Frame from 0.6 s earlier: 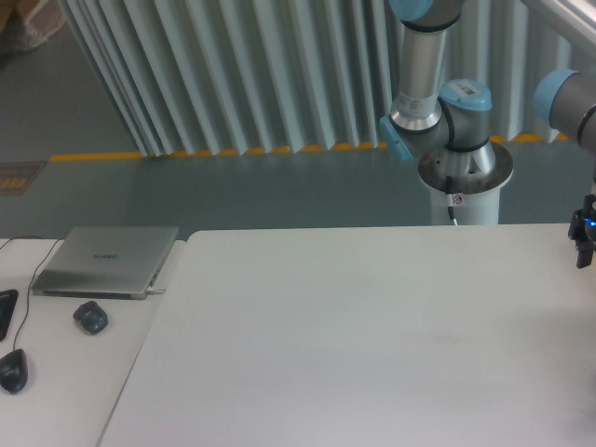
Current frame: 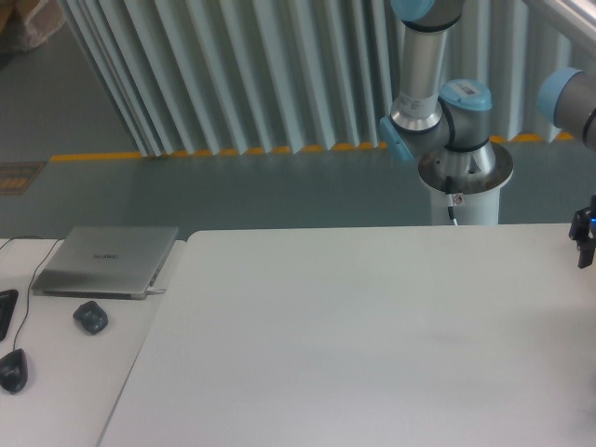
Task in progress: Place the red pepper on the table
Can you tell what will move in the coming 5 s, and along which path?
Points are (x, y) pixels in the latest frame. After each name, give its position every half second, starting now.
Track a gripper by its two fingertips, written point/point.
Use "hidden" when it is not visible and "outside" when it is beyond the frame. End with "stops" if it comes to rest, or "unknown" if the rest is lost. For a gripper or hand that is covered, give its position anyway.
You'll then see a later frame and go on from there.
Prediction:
gripper: outside/(587, 267) outside outside outside outside outside outside outside outside outside outside

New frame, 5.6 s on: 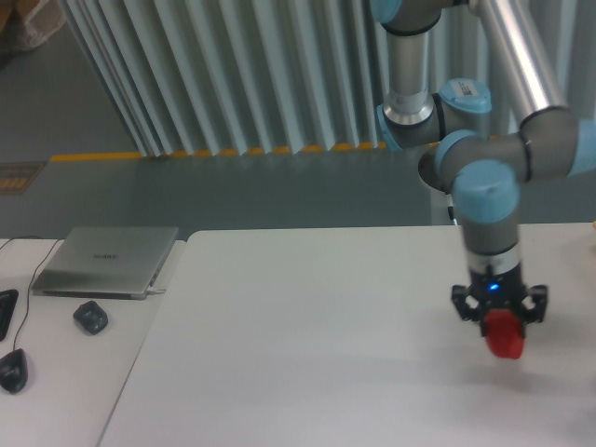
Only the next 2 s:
red bell pepper: (504, 334) (492, 342) (515, 347) stops
gripper: (509, 337)/(488, 336) (509, 342)/(464, 339) (537, 337)/(479, 330) (584, 317)/(535, 286) outside/(582, 290)

